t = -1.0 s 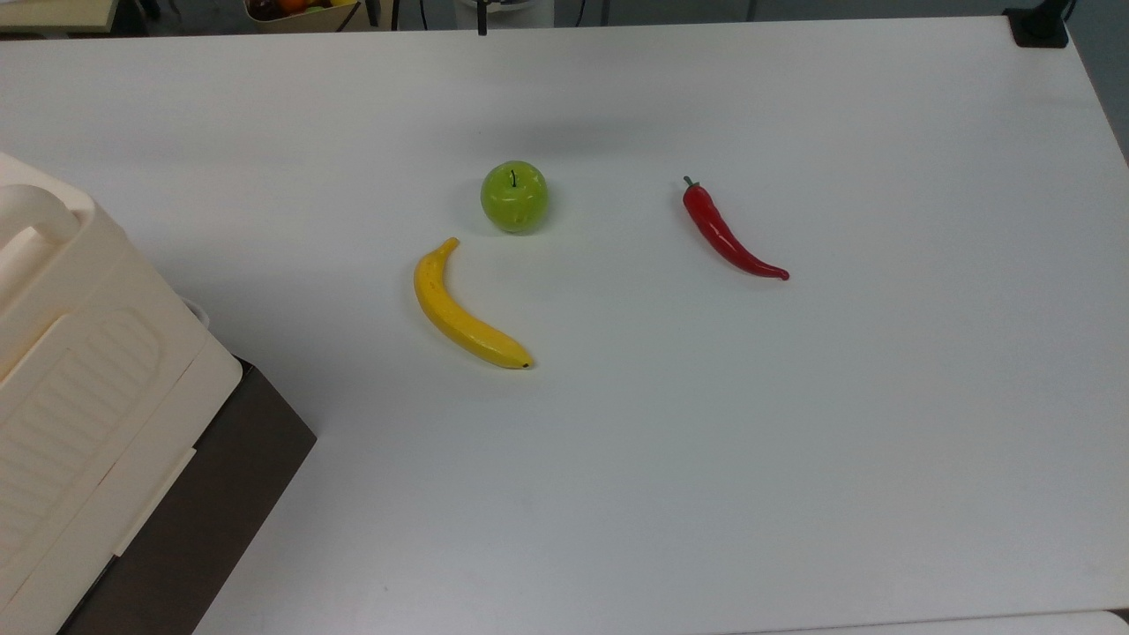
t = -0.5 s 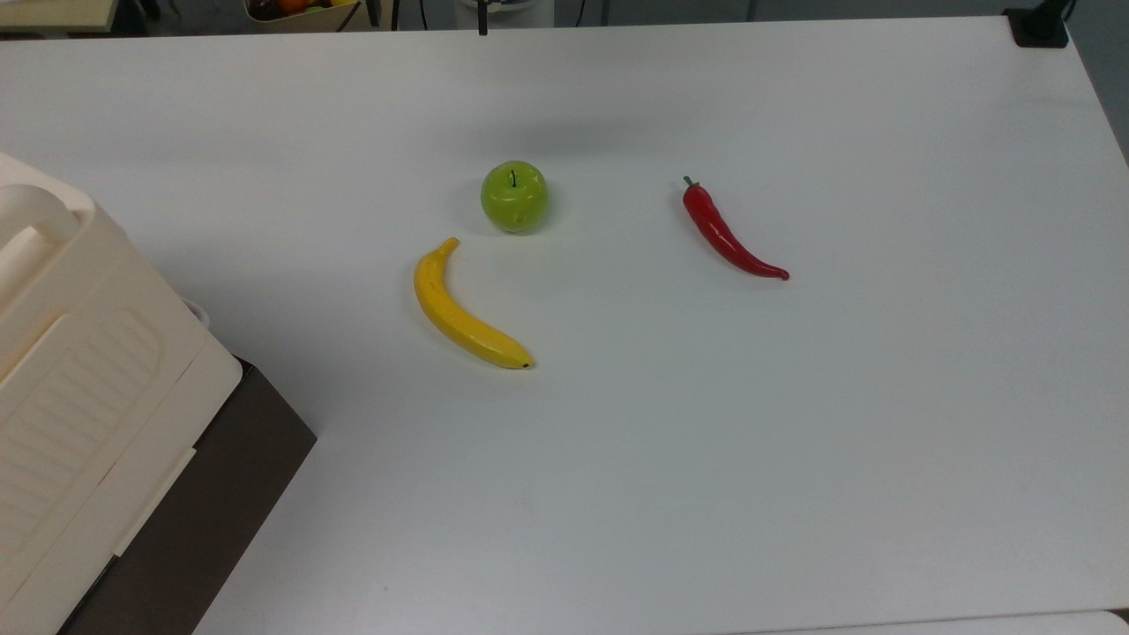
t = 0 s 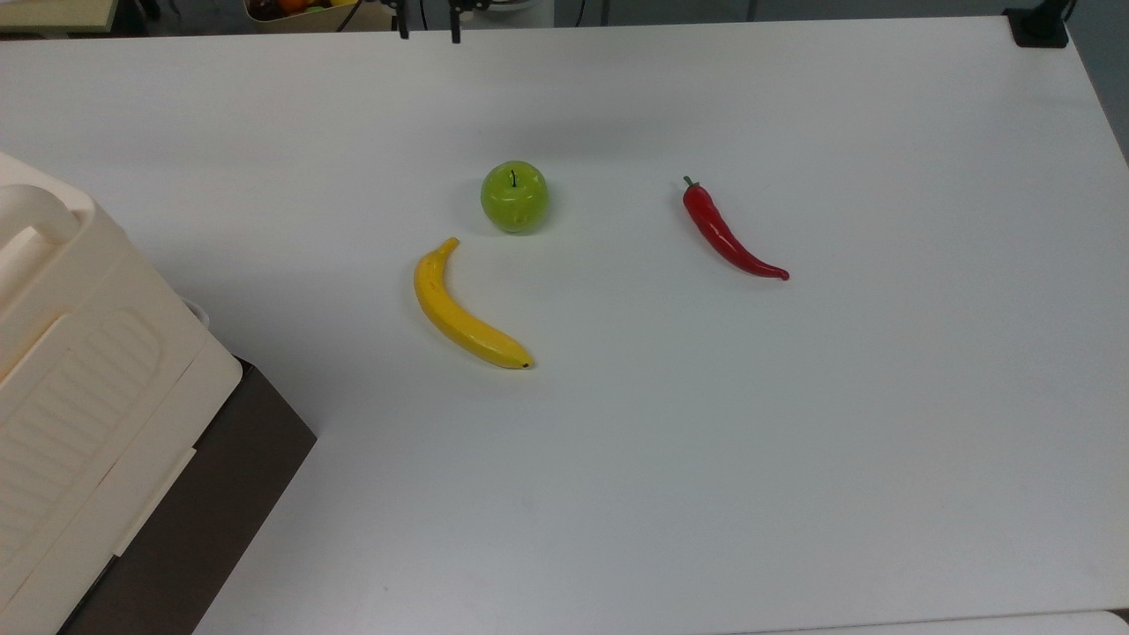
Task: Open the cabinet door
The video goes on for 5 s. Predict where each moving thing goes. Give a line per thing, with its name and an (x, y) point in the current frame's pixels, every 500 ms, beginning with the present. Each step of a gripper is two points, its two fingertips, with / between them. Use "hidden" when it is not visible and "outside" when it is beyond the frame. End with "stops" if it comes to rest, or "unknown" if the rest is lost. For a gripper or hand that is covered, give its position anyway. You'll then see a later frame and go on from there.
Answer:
gripper: (408, 36)/(457, 39) (432, 40)/(433, 41) (378, 98)/(398, 103) (245, 123)/(308, 146) (131, 187)/(197, 216) (95, 211)/(164, 249) (96, 228)/(158, 267) (110, 241)/(152, 268) (131, 255)/(145, 263) (132, 253)/(146, 261) (154, 225)/(167, 234)

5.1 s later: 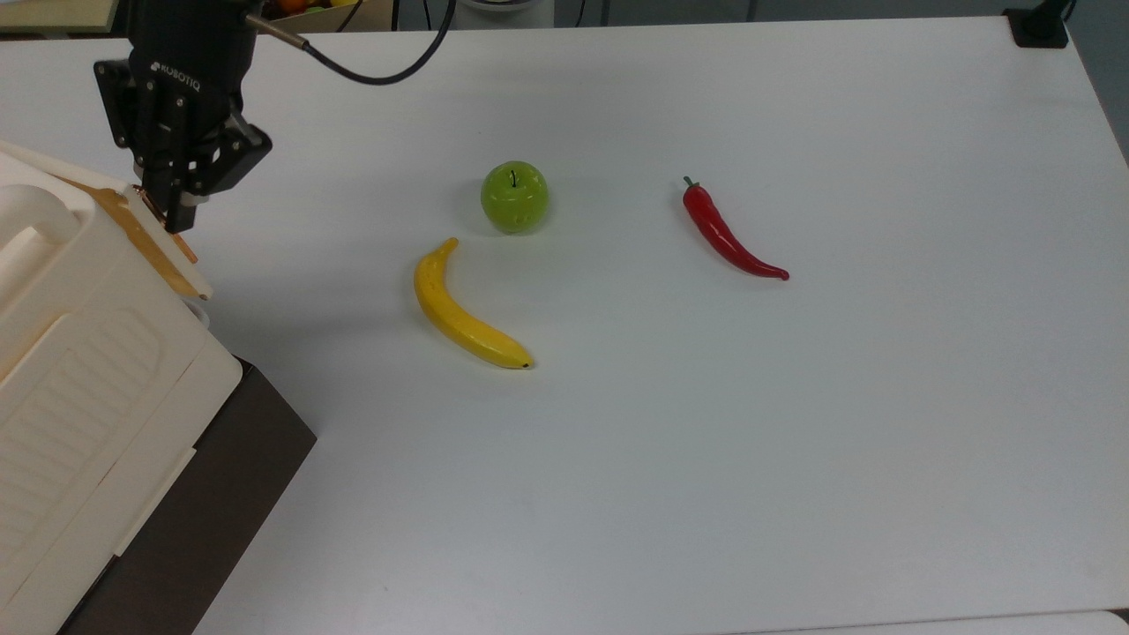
cream plastic cabinet door: (88, 210) (93, 202) (95, 197) (97, 194) (97, 188) (102, 141) (101, 114) (100, 99) (94, 84) (78, 64) (13, 34)
gripper: (153, 217)/(176, 231) (124, 123)/(212, 178) (76, 91)/(177, 145) (63, 171)/(166, 220) (60, 166)/(160, 218) (59, 77)/(168, 135) (64, 26)/(184, 69) outside/(187, 39) (100, 50)/(223, 83) (78, 38)/(195, 67) (146, 47)/(260, 65)

